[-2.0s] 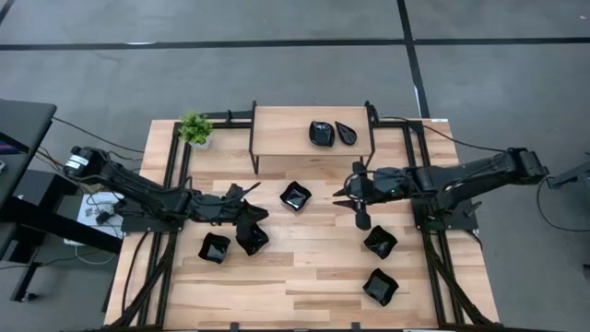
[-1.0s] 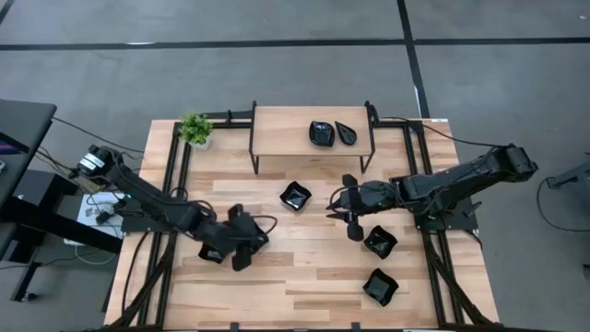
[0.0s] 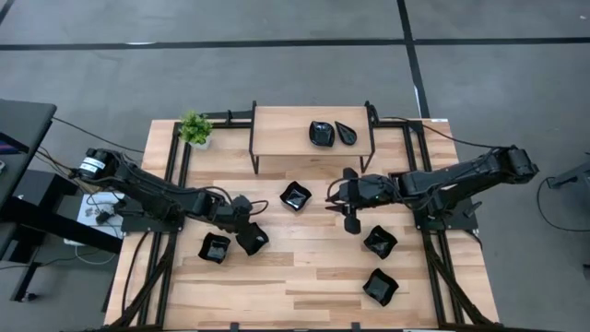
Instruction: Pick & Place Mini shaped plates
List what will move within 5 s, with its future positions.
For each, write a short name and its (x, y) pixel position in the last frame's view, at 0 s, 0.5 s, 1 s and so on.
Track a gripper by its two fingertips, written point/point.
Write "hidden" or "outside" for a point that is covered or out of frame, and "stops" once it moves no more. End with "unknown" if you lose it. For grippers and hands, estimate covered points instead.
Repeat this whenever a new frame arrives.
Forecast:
black square mini plate: (253, 239) (253, 239) (253, 240) (257, 241) (262, 243) (268, 244) (271, 229) (266, 196) (262, 155) (268, 131) (276, 122)
robot's left gripper: (247, 226)/(253, 233) (246, 227)/(251, 233) (249, 230)/(254, 235) (252, 231)/(254, 234) (256, 233)/(256, 233) (263, 234)/(263, 234) (269, 218)/(269, 218) (265, 185)/(265, 185) (258, 145)/(258, 145) (263, 119)/(263, 119) (269, 116)/(269, 116)
robot's right gripper: (324, 208)/(324, 202) (324, 207)/(324, 201) (324, 208)/(324, 201) (324, 208)/(324, 202) (324, 208)/(324, 202) (324, 208)/(324, 202) (324, 208)/(324, 201) (322, 206)/(323, 200) (316, 195)/(317, 190) stops

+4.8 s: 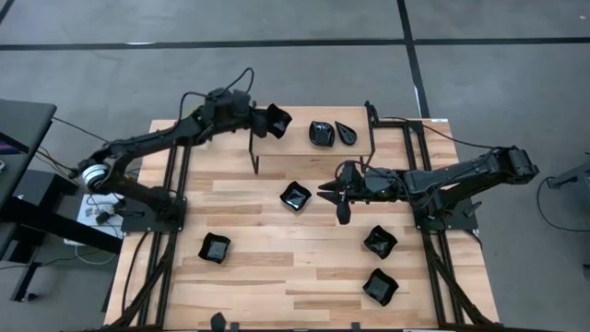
robot's left gripper: (270, 113)/(270, 113) (269, 116)/(270, 117) (269, 117)/(271, 118) (272, 121)/(275, 123) (271, 163)/(272, 167) (246, 216)/(245, 220) (223, 242)/(222, 246) (224, 232)/(223, 237) (222, 233)/(221, 240) (222, 234)/(222, 239) (226, 239)/(226, 239)

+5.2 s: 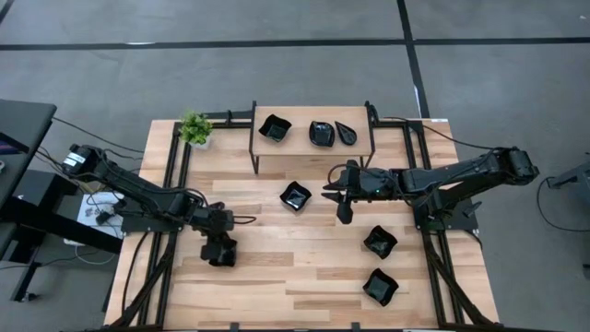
black square mini plate: (222, 253) (231, 252) (239, 250) (250, 245) (264, 231) (273, 196) (276, 139) (276, 125) (275, 120) (275, 122) (275, 126)
robot's left gripper: (229, 239)/(229, 240) (236, 239)/(236, 240) (239, 236)/(239, 236) (251, 235)/(251, 235) (260, 225)/(260, 225) (272, 186)/(272, 186) (263, 121)/(263, 121) (261, 110)/(261, 110) (266, 109)/(266, 110) (264, 113)/(264, 113) (264, 117)/(264, 117)
robot's right gripper: (320, 194)/(322, 189) (321, 195)/(322, 189) (322, 195)/(323, 189) (322, 195)/(323, 190) (322, 203)/(323, 196) (324, 202)/(324, 196) (321, 178)/(323, 172) (323, 167)/(325, 161) (324, 167)/(326, 162) (325, 162)/(328, 157) (326, 162)/(329, 156)

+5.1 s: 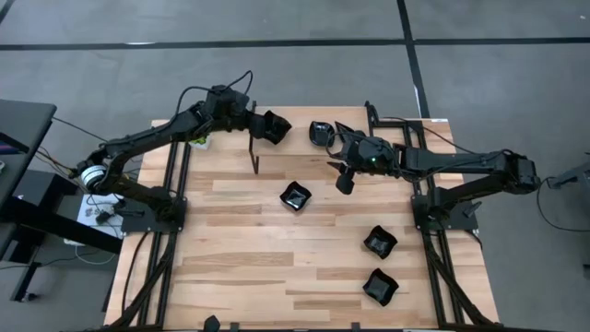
robot's left gripper: (264, 118)/(264, 118) (264, 115)/(266, 116) (264, 112)/(269, 115) (261, 105)/(265, 109) (255, 84)/(259, 88) (262, 83)/(266, 87) (265, 80)/(269, 84) (260, 82)/(265, 87) (279, 162)/(279, 167) (293, 201)/(292, 206) (295, 198)/(294, 207)
robot's right gripper: (327, 162)/(329, 157) (327, 162)/(329, 157) (327, 162)/(329, 157) (328, 163)/(330, 158) (328, 163)/(330, 158) (328, 163)/(331, 158) (329, 164)/(331, 159) (329, 164)/(331, 159) (335, 183)/(337, 177) (362, 216)/(363, 209) (369, 230)/(368, 224)

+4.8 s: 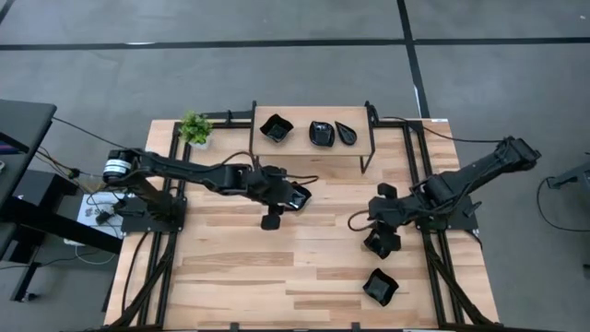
black square mini plate: (296, 196) (296, 196) (296, 196) (296, 196) (296, 196) (294, 197) (294, 206) (294, 198) (287, 171) (278, 141) (278, 134)
robot's left gripper: (295, 202)/(294, 210) (295, 199)/(292, 208) (293, 204)/(290, 211) (292, 203)/(290, 210) (292, 205)/(291, 208) (291, 207)/(291, 207) (292, 218)/(291, 218) (291, 210)/(291, 210) (283, 187)/(282, 187) (274, 155)/(274, 156) (267, 135)/(267, 135)
robot's right gripper: (367, 226)/(367, 220) (367, 225)/(367, 219) (367, 225)/(367, 219) (368, 225)/(368, 218) (368, 225)/(368, 218) (368, 225)/(368, 218) (367, 225)/(368, 218) (366, 226)/(366, 219) (359, 225)/(360, 218) (343, 198)/(345, 193) (340, 186)/(343, 181)

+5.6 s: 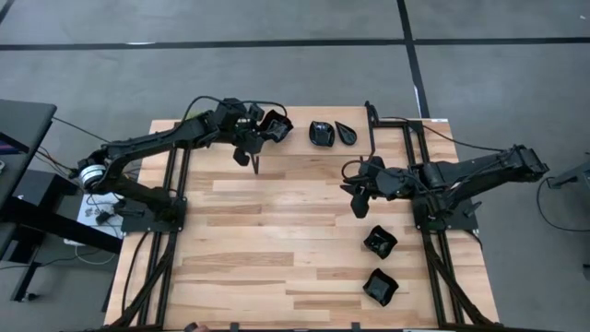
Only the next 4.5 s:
robot's left gripper: (270, 138)/(270, 138) (271, 137)/(270, 138) (269, 132)/(268, 137) (262, 136)/(263, 142) (266, 181)/(266, 186) (273, 205)/(273, 210) stops
robot's right gripper: (340, 186)/(343, 181) (340, 186)/(343, 181) (340, 187)/(343, 182) (352, 203)/(354, 198) (370, 207)/(371, 202) (380, 226)/(382, 222) (384, 228)/(387, 222) (388, 240)/(390, 229) (389, 239)/(390, 230) (387, 240)/(388, 233)

